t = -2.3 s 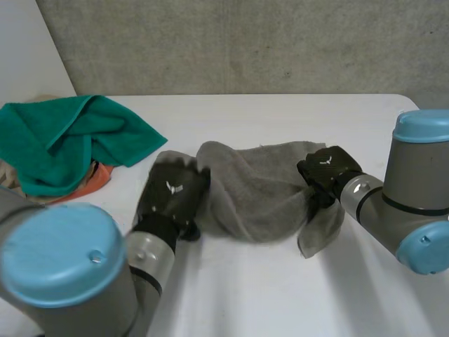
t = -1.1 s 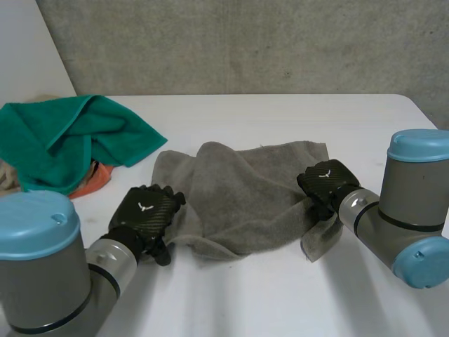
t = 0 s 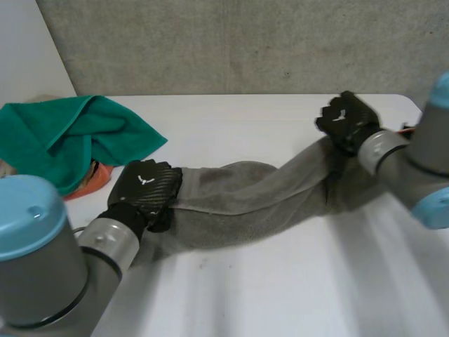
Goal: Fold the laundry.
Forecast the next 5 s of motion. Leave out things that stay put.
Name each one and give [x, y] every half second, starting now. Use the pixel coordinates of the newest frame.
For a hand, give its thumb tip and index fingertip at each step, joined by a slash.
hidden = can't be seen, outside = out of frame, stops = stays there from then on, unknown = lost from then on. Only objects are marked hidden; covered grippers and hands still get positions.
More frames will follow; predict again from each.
gray towel: [249, 201] [247, 203] [247, 193] [252, 135] [257, 76] [259, 60] [257, 109] [255, 157] [251, 177] [247, 179] [259, 193]
left robot hand: [164, 223]/[175, 190] [163, 220]/[174, 190] [160, 203]/[169, 176] [145, 130]/[152, 108] [131, 58]/[135, 41] [126, 41]/[130, 25] [136, 107]/[144, 88] [147, 174]/[158, 150] [142, 209]/[154, 185] [129, 226]/[141, 201] [137, 210]/[149, 188]
right robot hand: [335, 146]/[323, 131] [336, 185]/[324, 157] [343, 201]/[331, 166] [375, 124]/[365, 102] [407, 46]/[399, 38] [417, 34]/[410, 29] [396, 118]/[388, 103] [375, 202]/[365, 177] [373, 224]/[363, 200] [385, 213]/[373, 195] [388, 207]/[375, 189]

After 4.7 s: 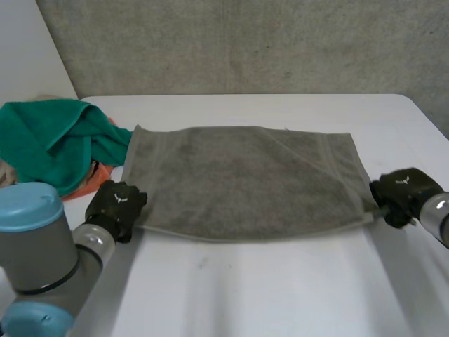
gray towel: [247, 184] [265, 198] [273, 198] [272, 194] [280, 195] [277, 197] [261, 200] [245, 203] [244, 205] [264, 211] [236, 211]
left robot hand: [128, 233]/[141, 209] [142, 197]/[154, 176] [154, 169]/[168, 136] [161, 181]/[179, 132] [157, 189]/[175, 135] [140, 185]/[154, 124] [145, 190]/[161, 128] [151, 195]/[169, 132] [152, 197]/[169, 135] [152, 197]/[168, 135] [145, 185]/[162, 119]
right robot hand: [389, 220]/[375, 200] [388, 200]/[375, 183] [383, 178]/[368, 148] [387, 210]/[369, 159] [426, 199]/[413, 175] [313, 149]/[291, 128] [316, 188]/[297, 164] [324, 231]/[308, 203] [318, 237]/[305, 201] [345, 231]/[330, 205] [229, 240]/[196, 202]

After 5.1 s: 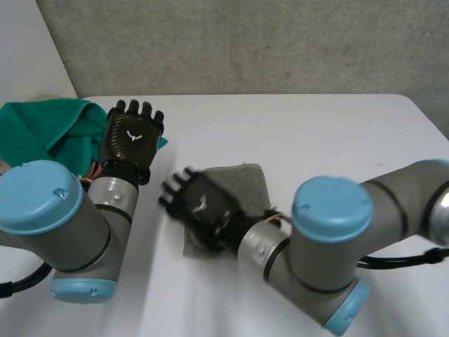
gray towel: [229, 211] [229, 211] [227, 212] [224, 213] [223, 211] [303, 171] [384, 146] [421, 147] stops
left robot hand: [144, 182]/[160, 115] [194, 214]/[212, 151] [206, 213]/[233, 149] [209, 204]/[246, 137] [211, 200]/[254, 131] [212, 196]/[256, 127] [215, 196]/[260, 126] [218, 199]/[263, 130] [191, 185]/[231, 119] [86, 113]/[105, 69] [103, 92]/[113, 73]
right robot hand: [200, 242]/[162, 201] [259, 225]/[240, 170] [264, 235]/[253, 176] [256, 252]/[249, 192] [248, 241]/[246, 197] [325, 179]/[324, 152] [406, 154]/[407, 126] [444, 165]/[447, 130] outside [312, 196]/[287, 136] [317, 219]/[289, 161]

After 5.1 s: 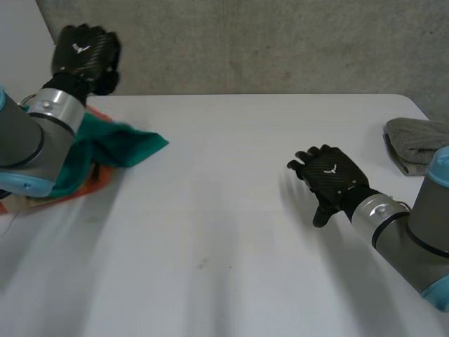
green towel: [74, 146] [74, 146] [74, 146] [128, 146] [257, 237] [255, 234] [253, 231] [256, 228] [261, 225] [242, 203] [223, 168]
left robot hand: [107, 88]/[115, 74] [153, 132]/[169, 68] [84, 140]/[93, 123] [139, 99]/[151, 68] [243, 187]/[270, 107] [197, 188]/[216, 134] [150, 188]/[163, 161] [132, 164]/[143, 146] [133, 124]/[146, 102] [139, 64]/[153, 40] [133, 39]/[145, 15]
right robot hand: [318, 224]/[289, 166] [335, 219]/[311, 160] [333, 223]/[307, 165] [340, 215]/[317, 157] [358, 200]/[336, 139] [350, 213]/[330, 167] [342, 225]/[325, 194] [341, 227]/[319, 191] [344, 220]/[312, 166] [287, 213]/[263, 172] [276, 147]/[269, 135]

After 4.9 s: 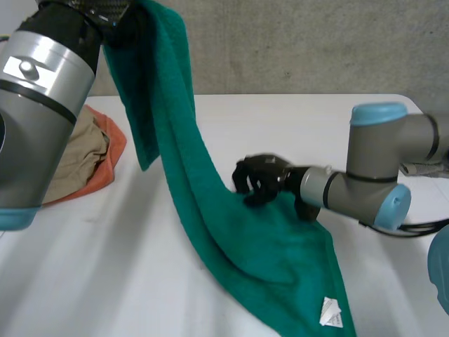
green towel: [228, 193] [203, 126] [189, 134] [194, 128] [205, 112] [224, 88] [246, 179] [242, 201] [242, 201] [242, 201] [242, 180]
left robot hand: [133, 39]/[145, 15] outside [148, 32]/[162, 9] [143, 24]/[160, 3] [137, 13]/[152, 0] [135, 6]/[149, 0] [167, 156]/[178, 133] [158, 211]/[175, 157] [144, 201]/[155, 159] [129, 219]/[140, 196] [128, 182]/[138, 160]
right robot hand: [248, 202]/[241, 190] [317, 83]/[305, 53] [276, 169]/[260, 123] [256, 180]/[237, 141] [270, 148]/[248, 107] [279, 109]/[267, 88] [316, 167]/[302, 142] [337, 223]/[313, 169] [354, 210]/[329, 159] [347, 202]/[323, 163] [346, 180]/[329, 157]

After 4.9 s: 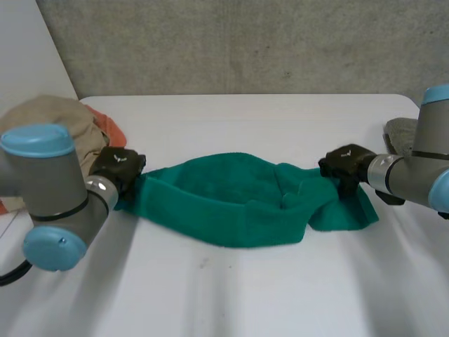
green towel: [244, 198] [231, 109] [242, 133] [251, 163] [248, 165] [258, 212] [251, 90] [238, 130] [254, 214] [254, 197] [258, 199]
left robot hand: [130, 197]/[141, 176] [118, 122]/[125, 97] [125, 156]/[134, 128] [126, 184]/[138, 152] [119, 193]/[132, 164] [108, 237]/[124, 213] [84, 54]/[92, 45] [113, 143]/[123, 122] [111, 242]/[126, 219] [129, 177]/[139, 156] [145, 173]/[161, 124]
right robot hand: [342, 194]/[325, 173] [358, 120]/[345, 96] [364, 164]/[352, 138] [368, 198]/[351, 158] [367, 195]/[351, 170] [408, 246]/[386, 221] [426, 56]/[416, 46] [372, 145]/[358, 125] [410, 247]/[384, 222] [365, 177]/[351, 157] [365, 177]/[349, 127]

